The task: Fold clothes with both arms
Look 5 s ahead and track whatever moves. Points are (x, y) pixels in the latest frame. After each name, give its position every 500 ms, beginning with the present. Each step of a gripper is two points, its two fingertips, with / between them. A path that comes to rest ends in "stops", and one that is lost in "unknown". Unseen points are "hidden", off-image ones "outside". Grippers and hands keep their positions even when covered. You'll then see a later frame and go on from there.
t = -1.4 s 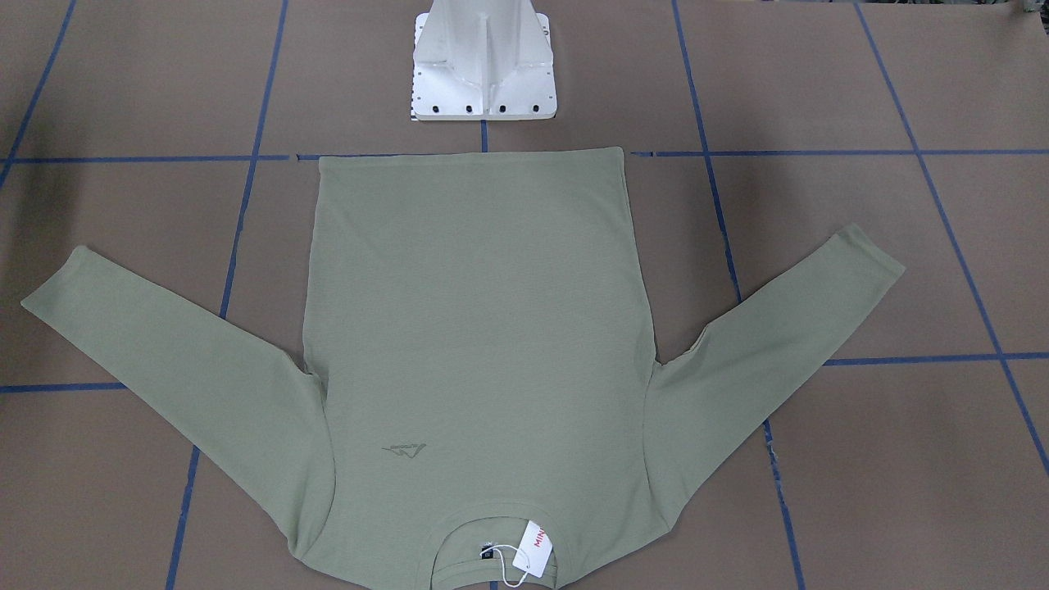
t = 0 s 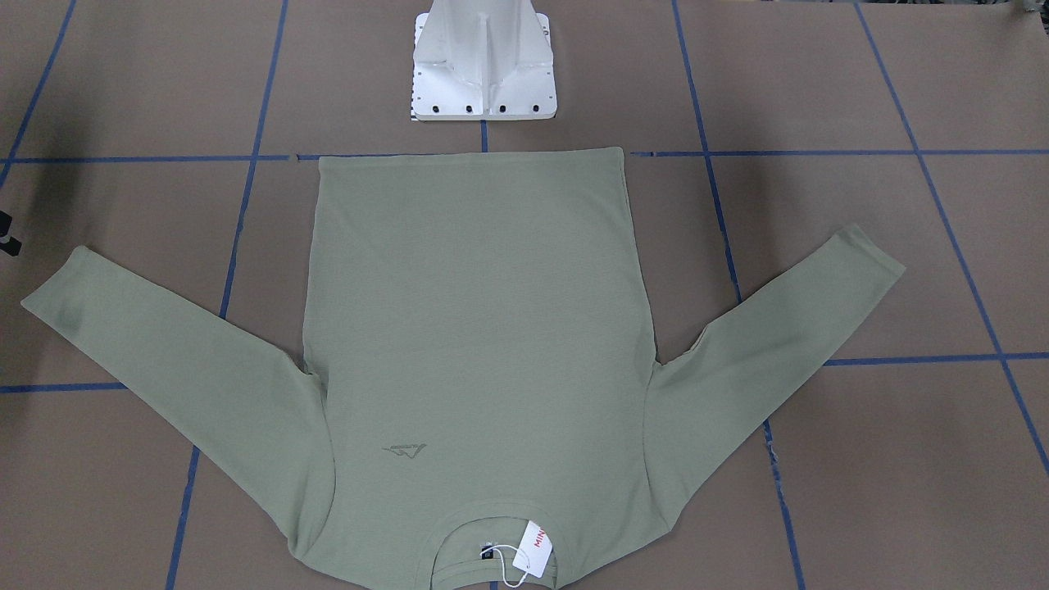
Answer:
green long-sleeved shirt: (475, 369) (475, 369) (475, 369) (475, 369) (475, 369) (477, 369) (481, 370) (488, 372) (501, 371) (514, 370) (518, 367)
robot's right gripper: (19, 253)/outside (67, 271)/(7, 278) (78, 286)/(20, 292) (83, 278)/(27, 285) (79, 279)/(42, 284) (66, 283)/(63, 284) (84, 287)/(81, 288) (151, 331)/(147, 331) (257, 370)/(253, 371) (469, 361)/(465, 362) (616, 297)/(613, 298)

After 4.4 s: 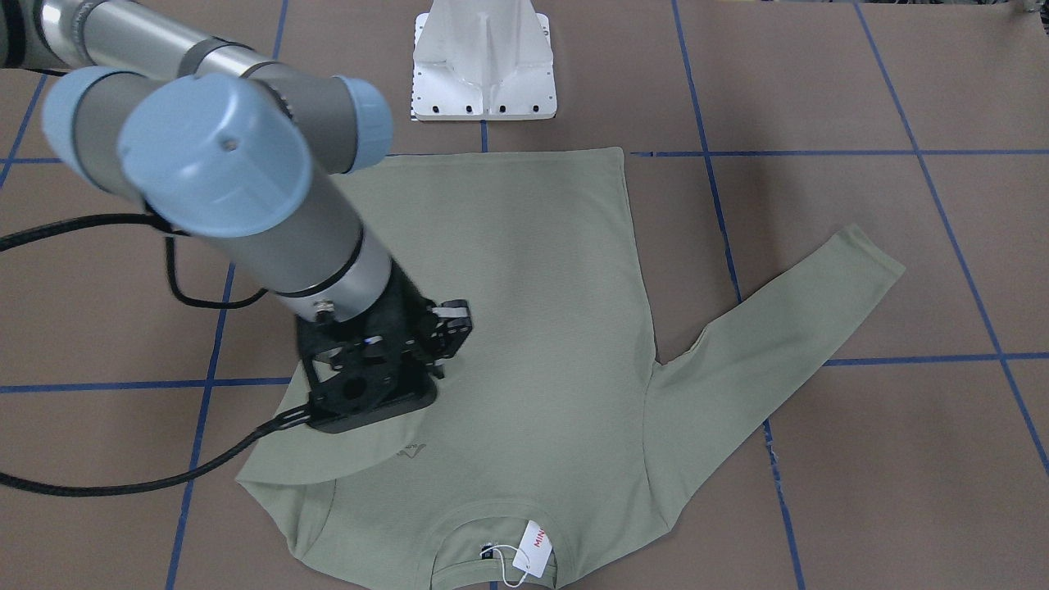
robot's left gripper: outside outside outside outside outside outside (1047, 247)/(994, 247) (957, 243)/(910, 252) (901, 240)/(861, 255) (906, 247)/(866, 265) (900, 252)/(865, 268)
robot's right gripper: (440, 370)/(436, 371) (613, 299)/(609, 301) (615, 296)/(612, 297) (660, 286)/(650, 290) (699, 277)/(649, 299) (643, 298)/(578, 316) (504, 326)/(434, 333) (330, 327)/(254, 335) (204, 307)/(126, 320) (190, 302)/(111, 315) (190, 298)/(111, 311)

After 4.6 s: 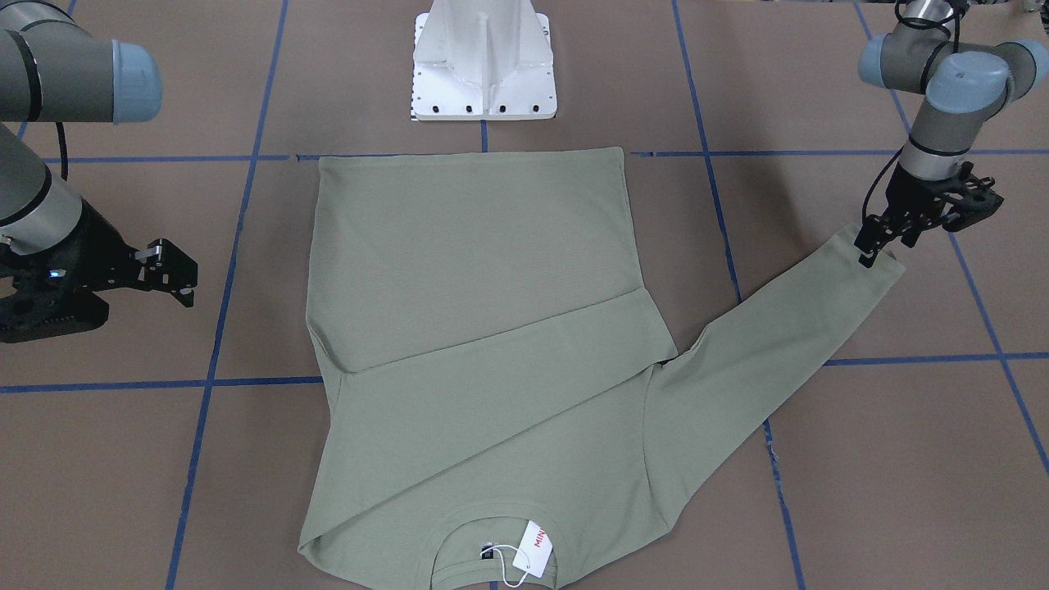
green long-sleeved shirt: (523, 365) (523, 365) (523, 365) (523, 365) (523, 365) (522, 366) (517, 367) (512, 369) (500, 369) (489, 370) (483, 370)
robot's left gripper: (905, 249)/(865, 267) (899, 252)/(865, 268) (895, 254)/(865, 268) (893, 253)/(863, 267) (882, 256)/(862, 266) (866, 258)/(864, 259) (833, 237)/(831, 237) (789, 290)/(788, 291) (727, 384)/(725, 385) (500, 336)/(498, 337) (392, 294)/(390, 295)
robot's right gripper: (189, 301)/(111, 314) (190, 298)/(111, 311) (191, 296)/(112, 309) (190, 296)/(111, 309) (190, 295)/(111, 308) (188, 296)/(109, 309) (166, 291)/(87, 303) (121, 258)/(45, 265) (105, 247)/(30, 252) (103, 250)/(29, 253) (102, 257)/(28, 259)

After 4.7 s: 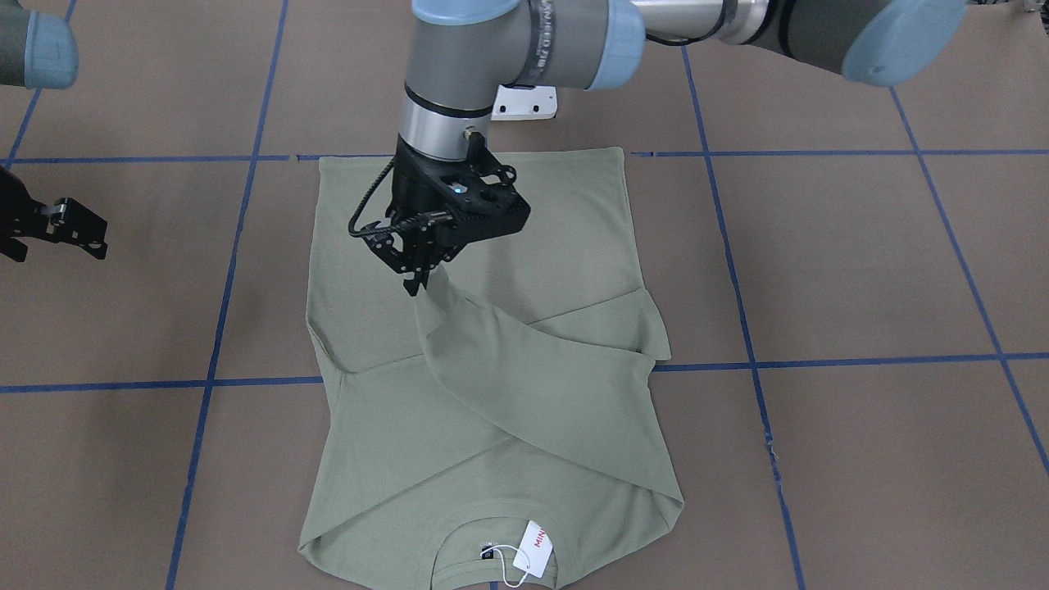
robot's left gripper: (419, 294)/(417, 294) (386, 303)/(385, 303) (343, 276)/(323, 281) (377, 273)/(319, 285) (459, 268)/(399, 274) (585, 234)/(526, 233) (634, 200)/(574, 193) stops
robot's right gripper: (102, 253)/(28, 256) (102, 259)/(29, 260) (107, 265)/(34, 266) (114, 268)/(41, 271) (166, 264)/(99, 265) (278, 221)/(220, 218) (343, 178)/(291, 175) (351, 171)/(300, 168) (351, 167)/(303, 164) (349, 165)/(307, 162) (343, 163)/(317, 162)

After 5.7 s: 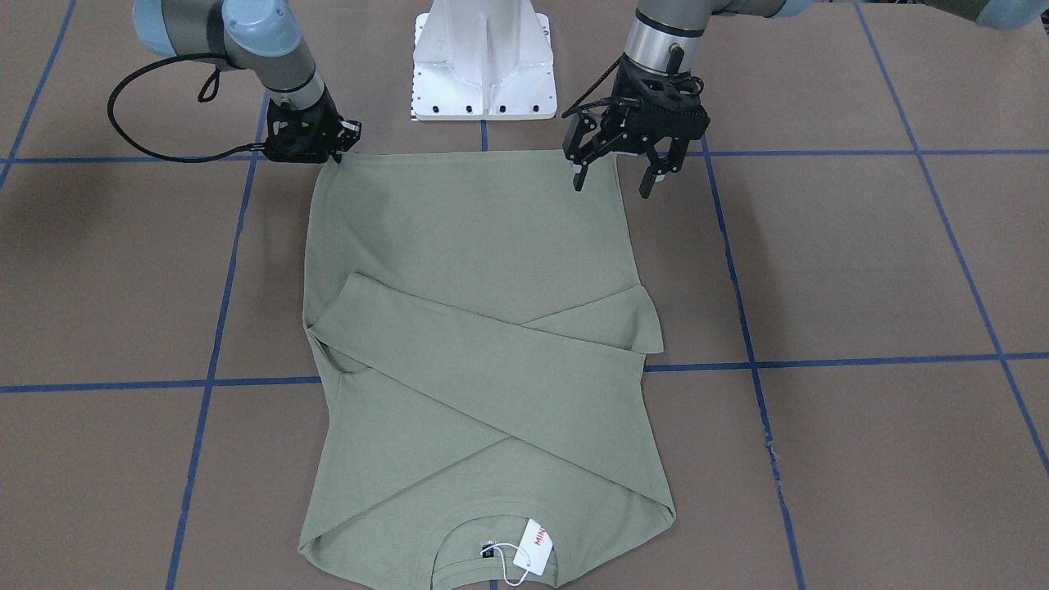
robot's left gripper: (640, 198)/(579, 190) (631, 179)/(577, 179) (621, 149)/(575, 157) (633, 161)/(589, 171) (630, 162)/(591, 171) (623, 157)/(588, 165) (617, 157)/(591, 163) (610, 160)/(600, 162) (607, 159)/(606, 160) (620, 155)/(596, 161) (634, 149)/(589, 160)

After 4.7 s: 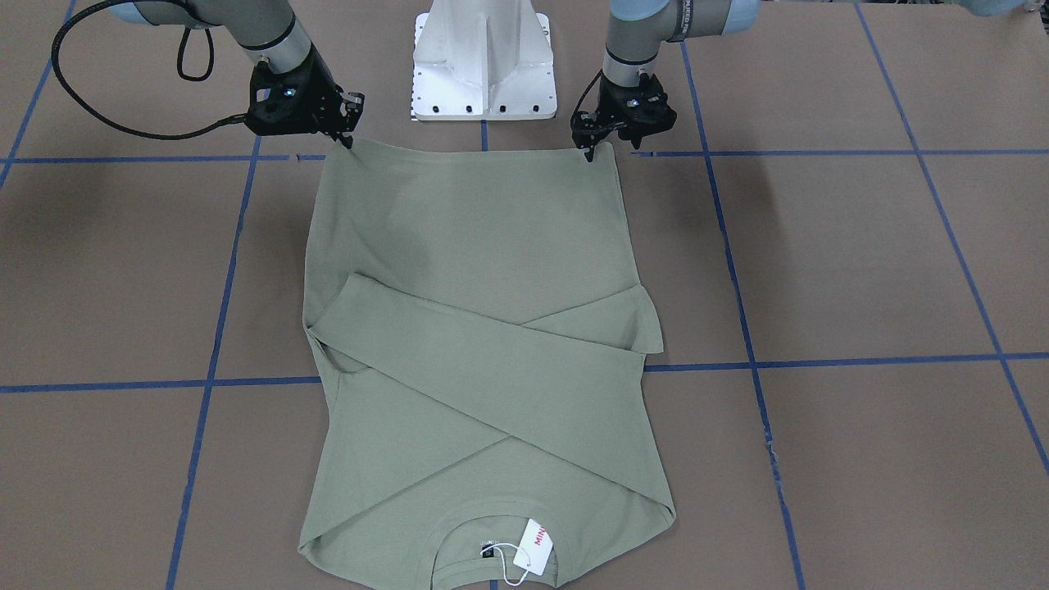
green long-sleeved shirt: (482, 367) (482, 367) (482, 367) (483, 360) (483, 353) (482, 304) (480, 236) (487, 265) (494, 296) (500, 325) (496, 329)
robot's left gripper: (631, 151)/(591, 161) (632, 150)/(591, 161) (622, 155)/(597, 161) (607, 156)/(605, 156) (607, 130)/(605, 130) (612, 62)/(610, 62) (603, 14)/(601, 14) (618, 48)/(616, 48) (650, 147)/(647, 147) (685, 237)/(683, 237) (687, 313)/(685, 314)
robot's right gripper: (349, 146)/(346, 146) (348, 146)/(345, 146) (347, 146)/(344, 146) (344, 147)/(342, 147) (341, 142)/(338, 142) (321, 101)/(319, 102) (302, 39)/(300, 40) (307, 102)/(304, 102) (302, 202)/(299, 202) (318, 293)/(315, 293) (332, 369)/(329, 369)

